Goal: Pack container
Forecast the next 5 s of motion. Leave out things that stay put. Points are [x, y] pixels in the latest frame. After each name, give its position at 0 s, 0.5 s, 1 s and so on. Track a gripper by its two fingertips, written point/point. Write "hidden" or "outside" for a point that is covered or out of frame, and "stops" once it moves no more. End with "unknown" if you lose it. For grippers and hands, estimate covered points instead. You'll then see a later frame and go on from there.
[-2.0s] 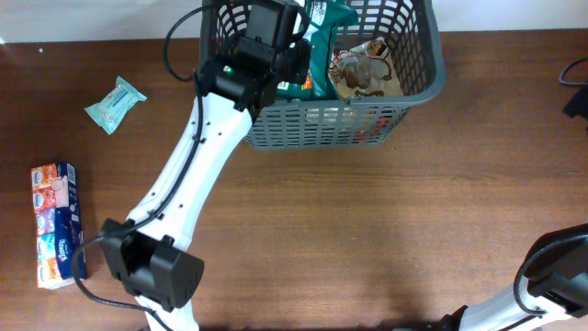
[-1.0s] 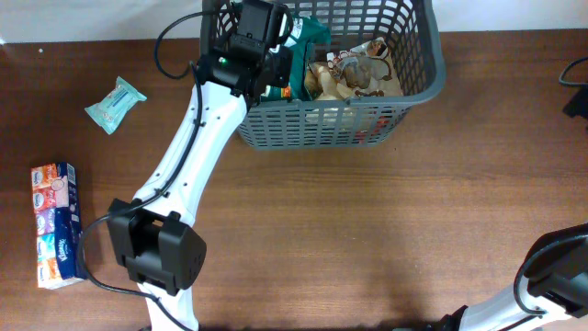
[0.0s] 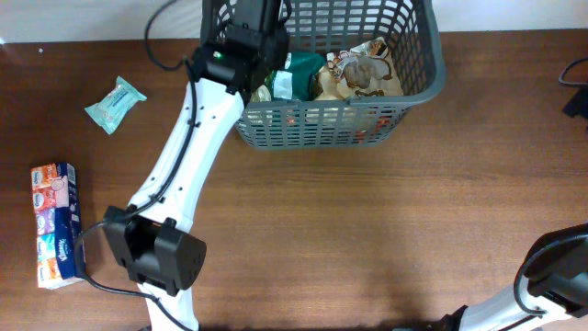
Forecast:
robot's left gripper: [253, 32]/[273, 36] outside [32, 68]/[70, 52] outside/[12, 101] outside [3, 179]/[37, 159] [24, 202]/[55, 184] [2, 205]/[44, 186] [20, 215]/[62, 195] [31, 224]/[70, 203] [50, 232]/[85, 211]

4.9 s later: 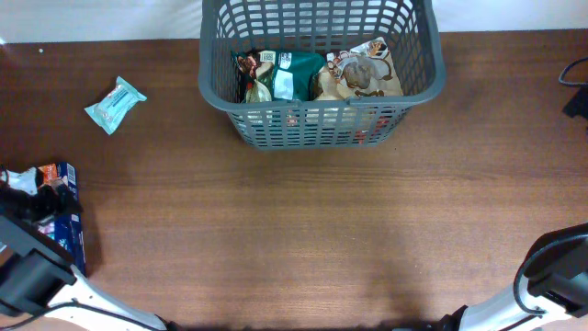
multicolour tissue multipack: [58, 225] [61, 221] [74, 214] [97, 141] [119, 68] [154, 32] [198, 21] [243, 9] [272, 32] [290, 44] [296, 48]
robot's left gripper: [48, 231]/[83, 210] [65, 222]/[69, 220] [79, 215]/[85, 211] [48, 119]/[56, 115] [53, 27]/[64, 24] [186, 5]/[196, 5] outside outside [274, 12]/[284, 13] [286, 40]/[295, 42] [289, 51]/[298, 53]

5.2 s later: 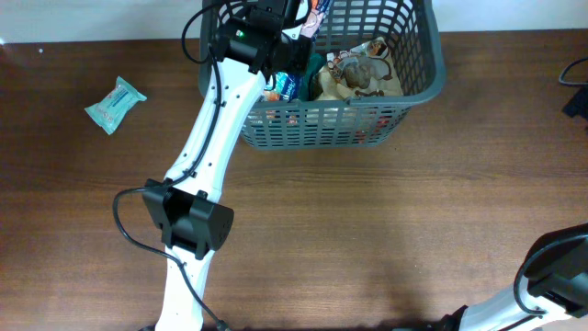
multicolour tissue multipack: [296, 48] [297, 49] [298, 63] stops
robot's left gripper: [289, 51]/[298, 53] [285, 50]/[302, 54] [281, 49]/[307, 55] [260, 20]/[292, 26] [97, 2]/outside [22, 28]/[68, 10] [78, 71]/[118, 65] [67, 96]/[107, 97] [93, 106]/[128, 109] [92, 97]/[126, 102] [98, 104]/[131, 109]

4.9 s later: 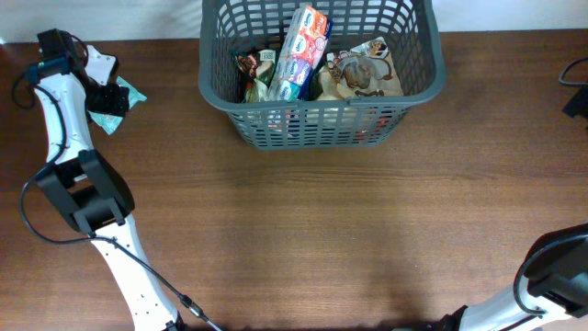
small teal wipes packet: [115, 105] [115, 105] [118, 99] [119, 95] [120, 62] [141, 14] [224, 4] [309, 12] [315, 25] [315, 36] [323, 61]
robot's left gripper: [95, 101]/[129, 106] [100, 105]/[132, 110] [105, 111]/[137, 116] [120, 112]/[121, 113] [126, 102]/[127, 102] [139, 28]/[141, 28] [256, 1]/[258, 2] [305, 26]/[306, 27] [305, 50]/[306, 51] [303, 56]/[308, 59] [293, 48]/[319, 63]

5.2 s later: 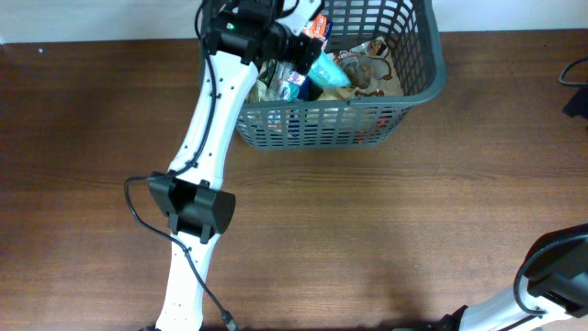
small teal wipes packet: [326, 71] [329, 86] stops
robot's left gripper: [288, 31]/[319, 50] outside/[284, 1] outside [29, 14]/[105, 22] outside/[30, 31] outside/[14, 39] outside/[7, 41] outside/[37, 61] [2, 90]/[67, 83] [47, 133]/[103, 126] [64, 172]/[126, 166]
robot's right gripper: [579, 113]/outside [579, 113]/outside [579, 113]/outside [579, 113]/outside [581, 110]/outside [548, 128]/outside [539, 127]/outside [488, 161]/[552, 168] [474, 213]/[537, 219] [470, 213]/[531, 219] [472, 207]/[533, 213]

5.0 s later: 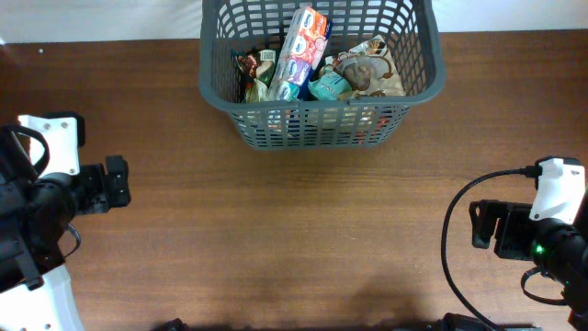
robot's right gripper: [472, 207]/[533, 213] [472, 207]/[533, 213] [472, 207]/[533, 213] [472, 207]/[533, 213] [489, 180]/[558, 182] [473, 150]/[546, 141] [450, 172]/[514, 166] [450, 182]/[514, 177] [453, 185]/[519, 182] [447, 184]/[511, 181] [440, 186]/[500, 182]

